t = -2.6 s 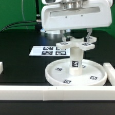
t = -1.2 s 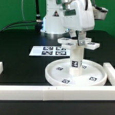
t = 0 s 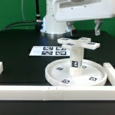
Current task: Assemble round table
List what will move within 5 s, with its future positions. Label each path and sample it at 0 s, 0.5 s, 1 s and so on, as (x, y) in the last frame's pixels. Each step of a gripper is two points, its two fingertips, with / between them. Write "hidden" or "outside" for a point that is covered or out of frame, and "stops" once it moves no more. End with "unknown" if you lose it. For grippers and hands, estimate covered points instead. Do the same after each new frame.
gripper: (76, 35)/(94, 35) (74, 36)/(96, 34) (79, 36)/(98, 33) (80, 37)/(94, 33) (84, 39)/(89, 34) (85, 39)/(82, 35) (83, 41)/(76, 36) (80, 43)/(74, 38) (80, 47)/(74, 41) (78, 46)/(75, 42) (76, 46)/(78, 42)

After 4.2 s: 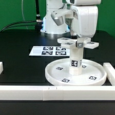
gripper: (80, 47)/(74, 41) (78, 46)/(75, 42) (74, 46)/(79, 42) (71, 46)/(82, 43) (70, 45)/(84, 44) (70, 45)/(84, 45) (72, 44)/(82, 46) (74, 44)/(80, 47) (75, 35)/(85, 39) (74, 36)/(89, 38) (76, 36)/(97, 35)

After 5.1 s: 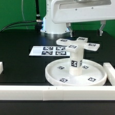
gripper: (76, 36)/(97, 35) (79, 36)/(98, 33) (80, 37)/(96, 32) (88, 36)/(94, 31) (91, 38)/(87, 34) (90, 40)/(81, 35) (84, 42)/(75, 37) (84, 44)/(75, 39) (83, 46)/(74, 40) (82, 49)/(73, 42) (80, 47)/(75, 43)

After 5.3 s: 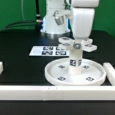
gripper: (77, 47)/(76, 43) (73, 47)/(78, 43) (70, 47)/(82, 44) (70, 46)/(84, 45) (70, 45)/(83, 46) (73, 44)/(81, 47) (75, 43)/(81, 48) (74, 33)/(85, 37) (74, 34)/(91, 37) (76, 34)/(98, 34) (74, 36)/(94, 33)

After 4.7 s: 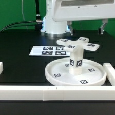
gripper: (76, 35)/(98, 34) (76, 36)/(93, 33) (77, 37)/(90, 32) (84, 38)/(84, 33) (85, 40)/(77, 35) (82, 43)/(73, 37) (80, 46)/(73, 39) (80, 47)/(72, 41) (78, 46)/(73, 42) (76, 46)/(74, 42) (72, 46)/(79, 42)

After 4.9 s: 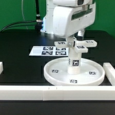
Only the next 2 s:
gripper: (72, 46)/(79, 42) (71, 45)/(82, 42) (69, 44)/(83, 43) (70, 30)/(91, 28) (70, 31)/(91, 29)

